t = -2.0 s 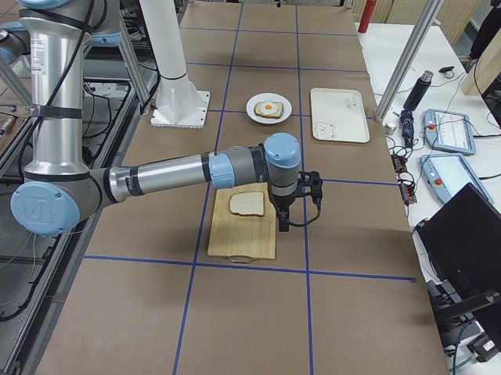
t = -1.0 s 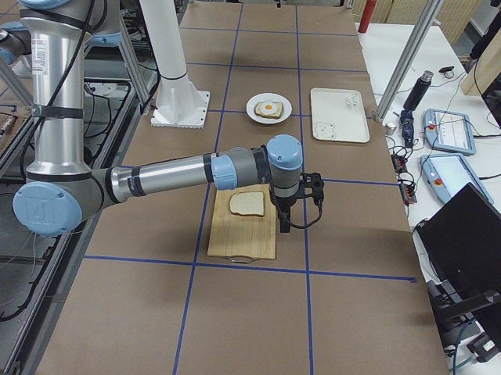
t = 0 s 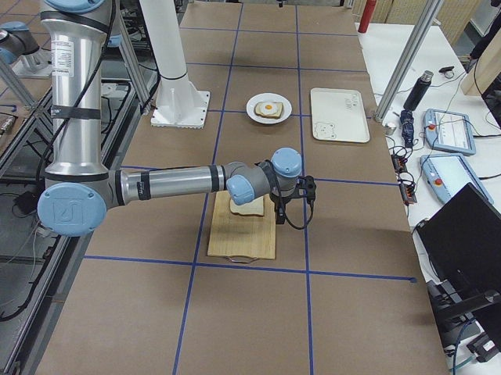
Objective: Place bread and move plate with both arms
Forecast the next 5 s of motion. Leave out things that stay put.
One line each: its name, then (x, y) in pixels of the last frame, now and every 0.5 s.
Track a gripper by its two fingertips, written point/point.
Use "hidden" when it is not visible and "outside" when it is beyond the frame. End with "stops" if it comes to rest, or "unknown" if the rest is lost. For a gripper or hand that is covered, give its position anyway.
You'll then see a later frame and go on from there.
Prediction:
plain bread slice: (247, 204) (247, 204) (247, 204) (247, 204) (247, 204) (247, 204) (247, 204) hidden hidden hidden (271, 103)
robot's right gripper: (277, 197)/(278, 220) (267, 199)/(267, 220) (259, 201)/(260, 220) (258, 203)/(258, 220) (256, 206)/(257, 221) (256, 212)/(256, 215) (258, 206)/(258, 207) (261, 185)/(261, 186) (280, 140)/(280, 141) (281, 101)/(281, 102) (278, 98)/(277, 99)

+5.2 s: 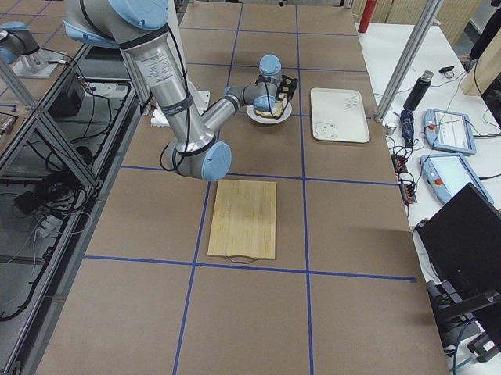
robot's left gripper: outside/(281, 5) outside/(284, 5) (289, 4)/(288, 9) (290, 5)/(289, 10) (291, 21)/(293, 25) (281, 53)/(284, 57) (268, 80)/(271, 84) (266, 89)/(270, 92) (267, 91)/(269, 93) (269, 88)/(271, 88) (275, 88)/(278, 86)
robot's right gripper: (274, 101)/(274, 102) (270, 108)/(270, 108) (274, 108)/(274, 108) (278, 107)/(277, 108) (277, 98)/(272, 112) (290, 115)/(287, 133) (299, 140)/(299, 158) (300, 150)/(302, 168) stops

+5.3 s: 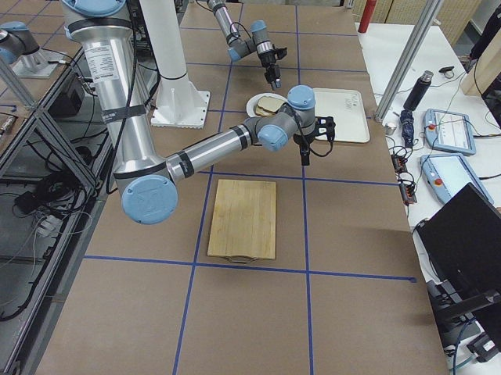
plain bread slice: (270, 105) (270, 105) (270, 105) (271, 105) (271, 105) (272, 104) (277, 99) (296, 96) (322, 95) (338, 96) (339, 99)
white round plate: (268, 108) (268, 108) (269, 108) (269, 108) (269, 108) (270, 107) (275, 103) (293, 100) (319, 99) (335, 100) (336, 103)
toast with fried egg: (268, 109) (268, 109) (269, 109) (269, 109) (269, 109) (270, 109) (275, 104) (293, 101) (318, 100) (334, 101) (335, 104)
robot's left gripper: (274, 89)/(278, 87) (270, 93)/(274, 91) (267, 95)/(270, 93) (264, 97)/(267, 95) (264, 97)/(265, 96) (264, 96)/(264, 96) (267, 91)/(267, 90) (286, 80)/(287, 80) (311, 83)/(312, 83) (321, 90)/(321, 89) (323, 94)/(324, 93)

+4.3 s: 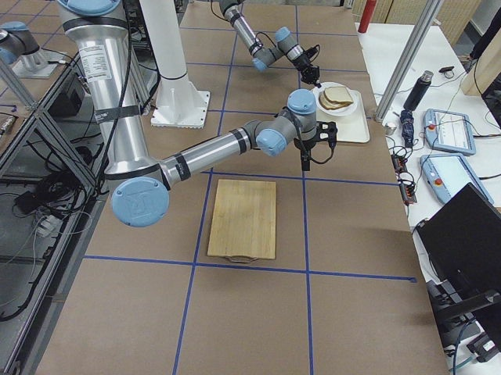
robot's left gripper: (318, 88)/(319, 87) (323, 92)/(324, 92) (322, 96)/(322, 95) (313, 94)/(322, 88) (300, 78)/(309, 70) (301, 53)/(305, 49) (311, 25)/(312, 30) (308, 14)/(305, 22) (298, 10)/(295, 16) (294, 6)/(290, 12) outside/(288, 4)
robot's right gripper: (307, 149)/(307, 169) (307, 151)/(307, 171) (307, 153)/(307, 173) (308, 153)/(308, 173) (309, 154)/(309, 175) (310, 164)/(310, 185) (310, 169)/(312, 191) (311, 182)/(316, 203) (308, 195)/(313, 217) (303, 201)/(308, 224) (302, 203)/(309, 226)

